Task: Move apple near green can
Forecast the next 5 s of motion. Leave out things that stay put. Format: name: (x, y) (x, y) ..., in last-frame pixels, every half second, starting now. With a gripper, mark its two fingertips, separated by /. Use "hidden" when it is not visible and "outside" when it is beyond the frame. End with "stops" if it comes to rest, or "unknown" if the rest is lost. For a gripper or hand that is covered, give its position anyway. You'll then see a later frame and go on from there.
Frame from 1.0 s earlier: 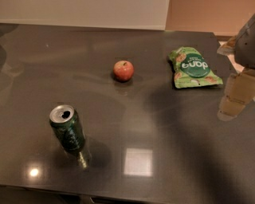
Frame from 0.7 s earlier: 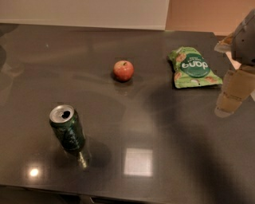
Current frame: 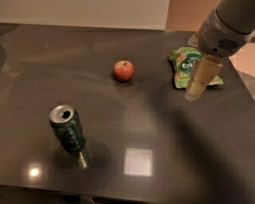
red apple: (124, 71) (124, 71) (124, 71) (124, 71) (124, 71) (124, 71) (123, 71) (123, 71) (122, 72) (118, 81) (114, 95)
robot gripper: (191, 98)/(190, 43) (168, 90)/(170, 41) (149, 86)/(153, 44) (137, 86)/(141, 49) (128, 86)/(133, 52) (124, 85)/(129, 53) (124, 81)/(127, 58) (123, 78)/(125, 63) (123, 79)/(124, 63) (121, 90)/(119, 71) (120, 105)/(114, 83)

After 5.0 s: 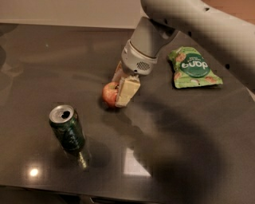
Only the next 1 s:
red apple: (114, 95) (110, 107) (108, 115)
robot gripper: (120, 105)/(114, 83) (117, 117)/(109, 95) (115, 126)/(106, 103)

